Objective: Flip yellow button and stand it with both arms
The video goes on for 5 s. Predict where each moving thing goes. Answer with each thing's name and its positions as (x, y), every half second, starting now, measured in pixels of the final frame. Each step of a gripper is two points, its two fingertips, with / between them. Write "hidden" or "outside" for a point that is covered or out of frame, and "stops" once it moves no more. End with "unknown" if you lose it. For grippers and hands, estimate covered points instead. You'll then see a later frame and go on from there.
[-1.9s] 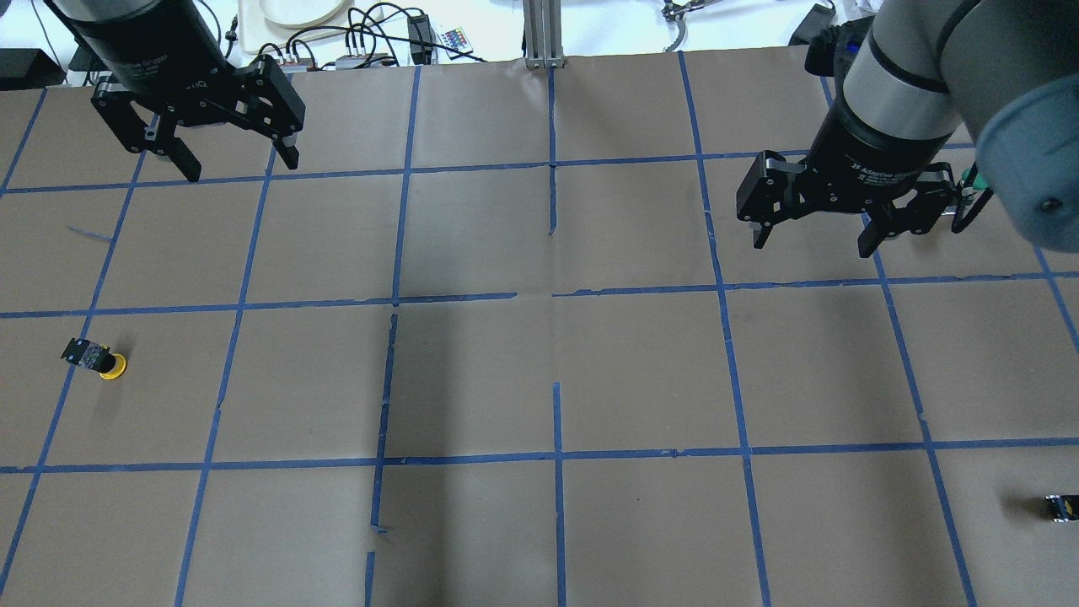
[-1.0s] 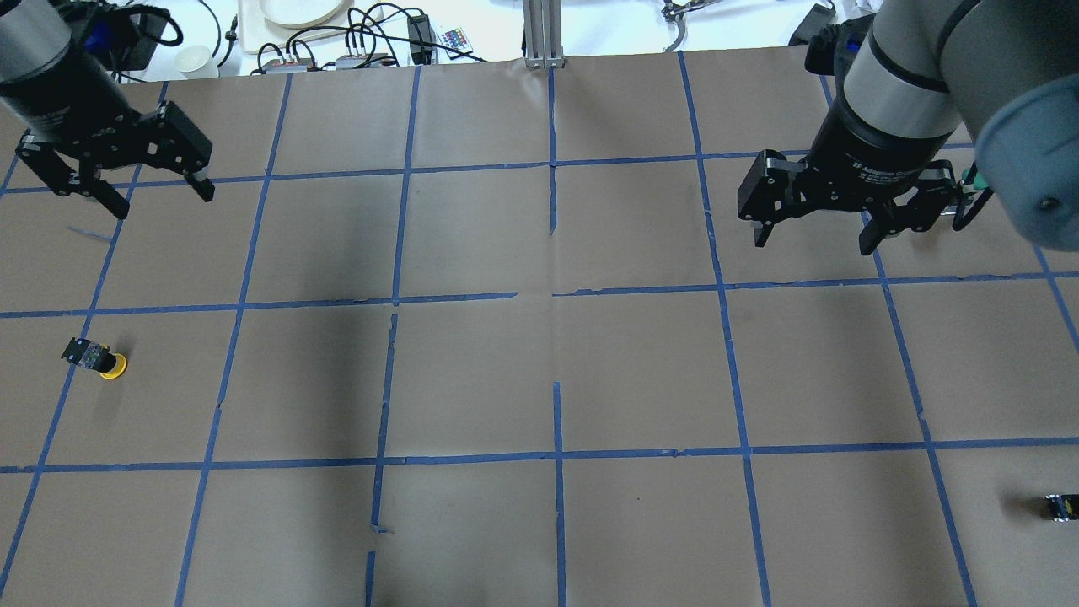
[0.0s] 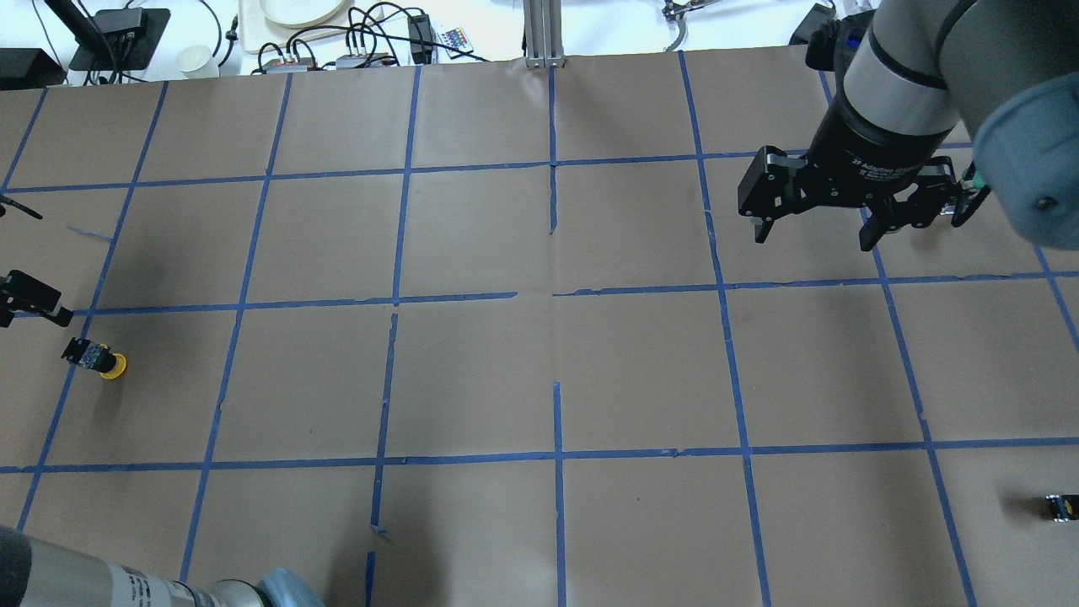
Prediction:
yellow push button: (96, 359) (96, 359) (96, 359) (96, 359) (96, 359) (106, 349) (117, 337) (210, 314) (333, 278) (414, 218) (494, 158)
robot's left gripper: (12, 323)/(67, 321) (64, 363)/(117, 364) (63, 364)/(115, 366) (61, 358)/(108, 362) (68, 356)/(106, 364) (74, 354)/(101, 361) (78, 339)/(96, 344) (185, 309)/(202, 311) (321, 280)/(331, 275) (431, 205)/(432, 189) (495, 164)/(491, 141)
robot's right gripper: (763, 236)/(859, 244) (763, 235)/(859, 242) (765, 236)/(862, 244) (765, 237)/(861, 246) (768, 238)/(864, 248) (768, 238)/(864, 248) (769, 237)/(865, 246) (765, 239)/(860, 251) (733, 237)/(823, 273) (670, 209)/(742, 278) (663, 147)/(709, 240)

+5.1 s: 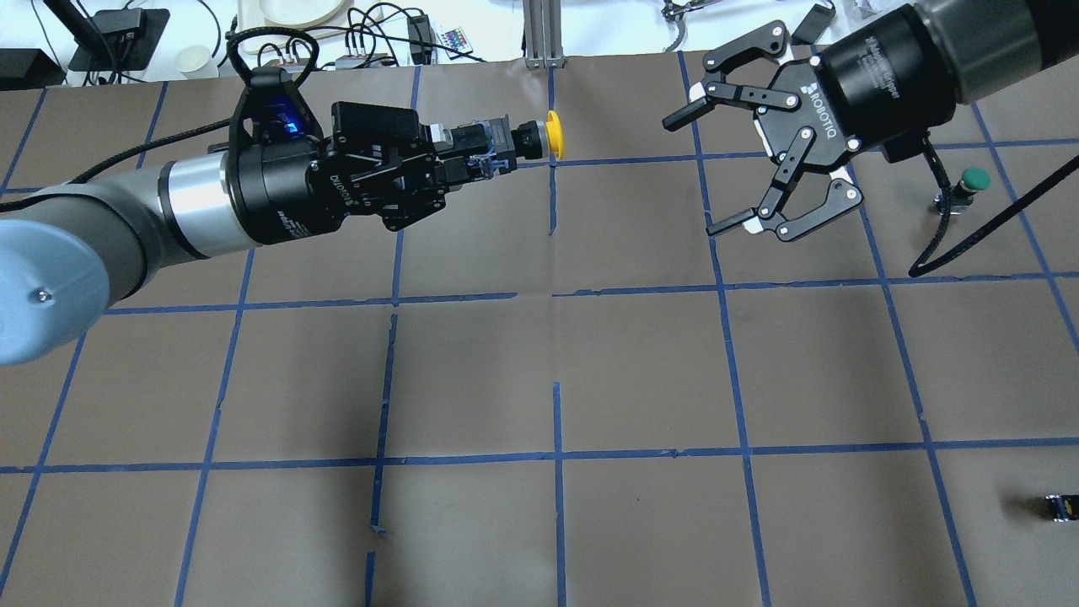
yellow push button: (513, 145) (527, 148) (541, 150) (541, 148) (540, 145) (539, 143) (539, 143) (540, 143) (545, 135) (560, 132) (637, 153)
robot's left gripper: (497, 159)/(492, 135) (515, 162)/(510, 136) (524, 167)/(519, 142) (524, 167)/(519, 142) (523, 165)/(518, 140) (522, 161)/(517, 135) (522, 161)/(517, 134) (522, 160)/(517, 134) (518, 162)/(511, 128) (497, 181)/(480, 105) (417, 220)/(416, 156)
robot's right gripper: (666, 131)/(705, 229) (643, 105)/(666, 208) (604, 129)/(629, 227) (583, 108)/(607, 209) (573, 105)/(595, 205) (564, 95)/(584, 194) (559, 101)/(575, 186) (553, 110)/(561, 162) (557, 112)/(564, 157) (573, 109)/(580, 153) (646, 125)/(659, 167)

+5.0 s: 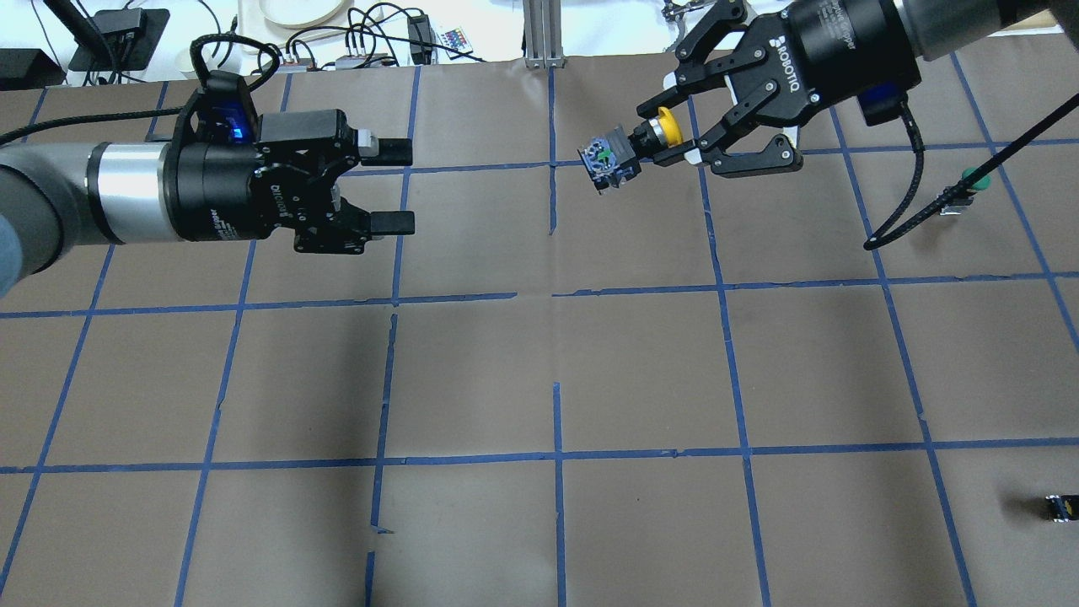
yellow push button: (631, 148) (756, 231) (862, 237) (929, 251) (987, 269) (1027, 286) (1025, 298) (1005, 298) (1003, 300) (1003, 308) (1002, 310)
robot's left gripper: (422, 217)/(419, 152) (314, 263)/(345, 226) (197, 242)/(262, 233) (210, 200)/(295, 197) (229, 186)/(313, 178) (225, 187)/(306, 174) (220, 180)/(302, 167) (202, 198)/(286, 187) (203, 198)/(287, 187) (204, 195)/(288, 184) (203, 189)/(288, 178)
robot's right gripper: (642, 122)/(655, 164) (745, 203)/(776, 230) (869, 215)/(908, 223) (947, 231)/(981, 228) (1012, 264)/(1041, 257) (1026, 281)/(1050, 274) (1017, 291)/(1039, 285) (1005, 290)/(1026, 285) (1005, 293)/(1026, 288) (1006, 299)/(1027, 295) (1005, 303)/(1027, 299)

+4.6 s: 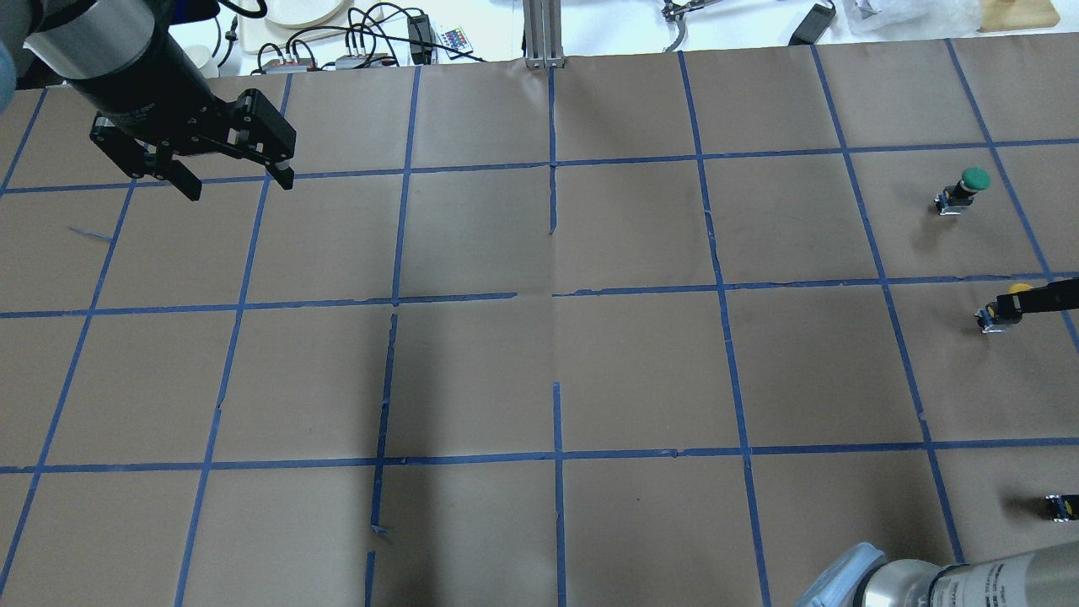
robot's left gripper: (204, 194)/(288, 183) (203, 189)/(288, 178) (203, 188)/(288, 177) (203, 189)/(287, 177) (202, 189)/(287, 177) (202, 187)/(286, 175) (198, 179)/(283, 167) (197, 173)/(282, 162) (195, 170)/(280, 158) (197, 170)/(281, 158) (205, 170)/(288, 155)
robot's right gripper: (1006, 300)/(1028, 296) (1005, 303)/(1027, 299) (1004, 304)/(1026, 300) (1005, 307)/(1030, 302) (1009, 313)/(1043, 307) (1036, 303)/outside (1024, 284)/outside (910, 252)/(994, 259) (795, 232)/(892, 244) (758, 228)/(856, 235) (787, 214)/(885, 224)

